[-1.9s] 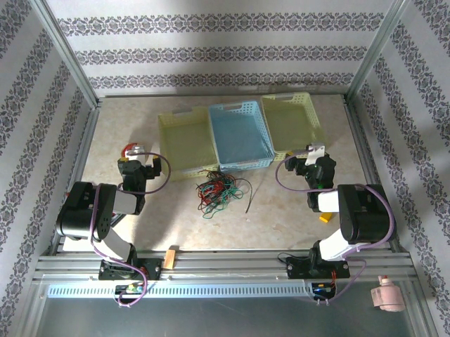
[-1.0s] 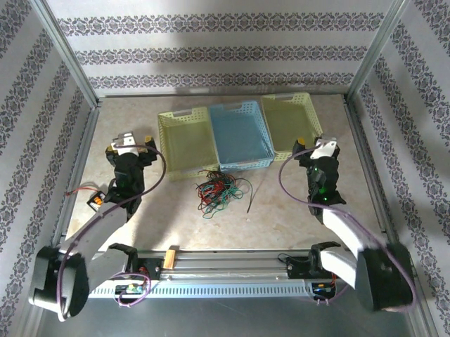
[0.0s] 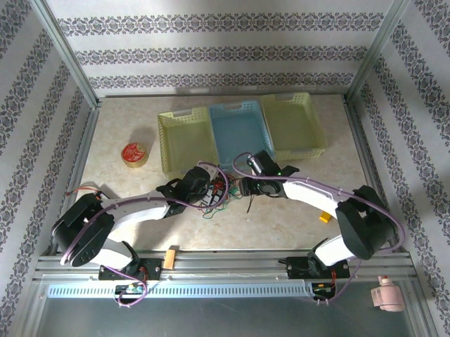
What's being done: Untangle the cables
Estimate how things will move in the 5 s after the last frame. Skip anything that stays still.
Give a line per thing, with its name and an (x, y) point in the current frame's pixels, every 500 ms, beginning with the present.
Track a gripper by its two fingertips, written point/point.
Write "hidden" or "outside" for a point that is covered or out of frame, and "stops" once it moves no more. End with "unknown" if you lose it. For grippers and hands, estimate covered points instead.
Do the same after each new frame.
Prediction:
black cable: (233, 188) (233, 188) (241, 184) (257, 157) (314, 105) (295, 121) (290, 127) stops
robot's left gripper: (201, 180)/(221, 192) (205, 182)/(219, 190) (211, 185)/(211, 186) (206, 187)/(207, 188) stops
robot's right gripper: (244, 188)/(258, 186) (248, 185)/(248, 185) (255, 174)/(255, 174) (280, 148)/(281, 148) (327, 101)/(327, 101) (316, 106)/(316, 106) (296, 121)/(306, 125) (260, 133)/(274, 134) (217, 198)/(226, 194) (223, 189)/(232, 187) (225, 192)/(225, 192)

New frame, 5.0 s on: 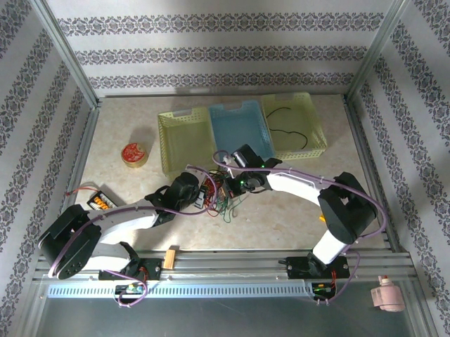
black cable: (223, 187) (237, 177) (266, 160) (302, 135) (306, 124) (297, 127) (292, 130) stops
robot's left gripper: (203, 186)/(204, 187) (197, 186)/(202, 188) (194, 188)/(200, 190) (195, 189)/(202, 191) (197, 188)/(203, 190) (197, 188)/(204, 190) (195, 183)/(208, 188) (162, 177)/(179, 174) (160, 181)/(177, 177) (183, 179)/(199, 181) (194, 185)/(208, 189)
robot's right gripper: (225, 192)/(225, 192) (251, 167)/(251, 167) (307, 151)/(307, 151) (337, 128)/(337, 128) (325, 109)/(326, 109) (307, 122)/(320, 129) (240, 158)/(252, 156) (207, 183)/(218, 177) (202, 183)/(215, 175) (225, 183)/(237, 177) (226, 183)/(236, 179)

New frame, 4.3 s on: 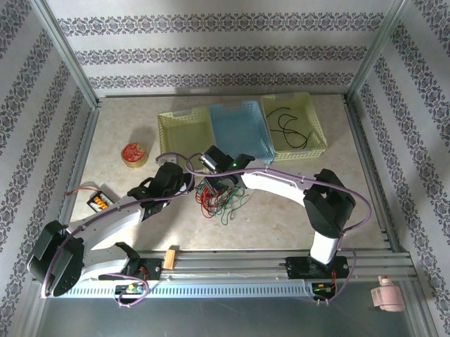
black cable: (214, 185) (215, 183) (216, 182) (217, 181) (225, 178) (234, 175) (242, 172) (247, 170) (262, 167) (283, 171) (314, 168)
black cable: (214, 185) (215, 185) (215, 184) (216, 184) (223, 182) (229, 181) (235, 180) (237, 179) (237, 179) (233, 179) (231, 180)
black cable: (218, 183) (218, 183) (219, 182) (219, 182) (227, 180) (235, 178) (242, 177) (245, 177) (248, 180) stops
red cable: (214, 194) (216, 194) (217, 193) (218, 192) (222, 193) (226, 194) (229, 195) stops
red cable bundle: (212, 197) (213, 196) (214, 196) (215, 196) (218, 196) (222, 195) (224, 195) stops
green cable bundle: (230, 201) (230, 201) (230, 201) (230, 201) (229, 204) (229, 207) stops
robot's left gripper: (171, 178)/(189, 177) (192, 183)/(207, 186) (195, 187)/(209, 192) (194, 190)/(208, 194) (193, 190)/(207, 194) (196, 191)/(210, 195) (217, 174)/(231, 184) (234, 185)/(235, 185) (216, 185)/(217, 185) (206, 185)/(206, 186) (203, 189)/(203, 189)
robot's right gripper: (213, 182)/(225, 174) (229, 183)/(240, 179) (221, 186)/(228, 182) (229, 177)/(229, 177) (267, 147)/(267, 147) (284, 143)/(284, 143) (263, 163)/(263, 163) (267, 159)/(267, 159) (307, 158)/(307, 158) (338, 163)/(338, 163) (376, 162)/(376, 162)

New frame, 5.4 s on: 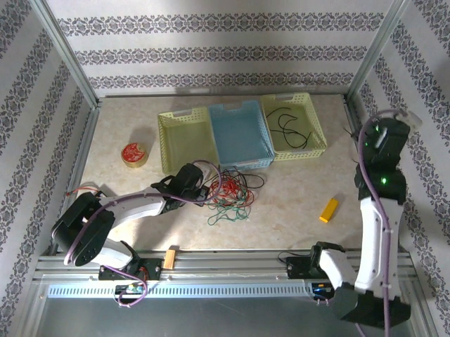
black cable: (355, 144) (307, 89) (292, 128) stops
black cable: (231, 180) (229, 180) (229, 180) (229, 180) (229, 179) (230, 167) (234, 150) (248, 138) (268, 130) (288, 122) (293, 121)
robot's left gripper: (205, 190)/(205, 190) (206, 187)/(206, 188) (206, 187)/(206, 187) (206, 188)/(206, 188) (207, 185)/(207, 185) (207, 180)/(207, 180) (204, 174)/(205, 174) (188, 163)/(209, 170) (191, 169)/(211, 175) (197, 177)/(216, 184) (204, 181)/(221, 189)
robot's right gripper: (376, 126)/(376, 126) (334, 76)/(334, 76) (306, 106)/(319, 113) (252, 149)/(266, 148) (243, 184)/(250, 183) (248, 174)/(248, 174) (252, 144)/(252, 144) (287, 126)/(287, 126) (327, 98)/(327, 98) (301, 118)/(314, 124) (256, 165)/(266, 165)

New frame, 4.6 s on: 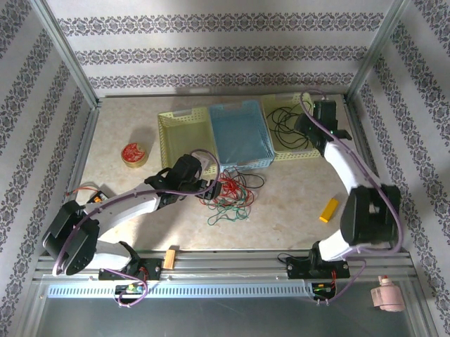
black cable: (247, 181) (247, 181) (247, 181) (257, 175) (269, 166) (335, 103) (316, 114) (296, 124) (292, 126) stops
red cable: (231, 192) (231, 192) (231, 192) (231, 192) (231, 192) (231, 192) (231, 192) (231, 192) (231, 192) (236, 191) (244, 183)
green cable bundle: (229, 209) (229, 209) (229, 209) (229, 209) (229, 209) (229, 209) (229, 209) (229, 209) (229, 209) (232, 206) (236, 200)
robot's left gripper: (198, 179)/(217, 186) (204, 182)/(221, 190) (206, 183)/(221, 190) (206, 182)/(220, 188) (201, 183)/(215, 189) (199, 180)/(216, 187) (195, 171)/(214, 177) (196, 178)/(212, 184) (208, 179)/(223, 186) (211, 183)/(222, 188) (213, 186)/(214, 186)
robot's right gripper: (301, 122)/(315, 128) (246, 176)/(256, 175) (237, 178)/(245, 176) (247, 176)/(247, 176) (290, 163)/(290, 163) (336, 111)/(336, 111) (297, 111)/(305, 116) (259, 149)/(269, 150) (245, 195)/(251, 194) (250, 191)/(250, 191) (276, 172)/(276, 172)

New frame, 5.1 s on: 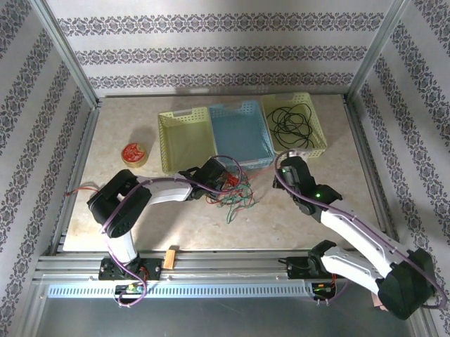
red cable: (246, 181) (257, 181) (267, 181) (274, 182) (275, 180) (277, 178) (282, 174) (289, 168) (329, 166) (298, 145) (247, 118)
red cable bundle: (229, 190) (235, 191) (241, 192) (246, 192) (244, 192) (242, 192) (232, 191) (214, 194) (204, 196) (208, 192) (216, 186)
green cable bundle: (237, 199) (243, 196) (249, 195) (255, 195) (254, 195) (253, 195) (244, 194) (226, 197) (214, 200) (219, 196) (228, 190)
robot's left gripper: (212, 186)/(213, 186) (224, 181)/(225, 181) (201, 192)/(211, 197) (195, 189)/(213, 197) (240, 174)/(254, 187) (241, 186)/(241, 187) (212, 189)/(213, 189) (190, 194)/(191, 194) (181, 196)/(181, 196) (205, 189)/(205, 189) (204, 174)/(205, 174)
robot's right gripper: (283, 170)/(284, 170) (318, 171)/(318, 171) (322, 171)/(322, 171) (325, 166)/(325, 166) (313, 164)/(313, 165) (314, 164)/(315, 164) (351, 170)/(351, 170) (369, 162)/(369, 162) (375, 148)/(375, 148) (333, 64)/(333, 64) (271, 52)/(272, 52)

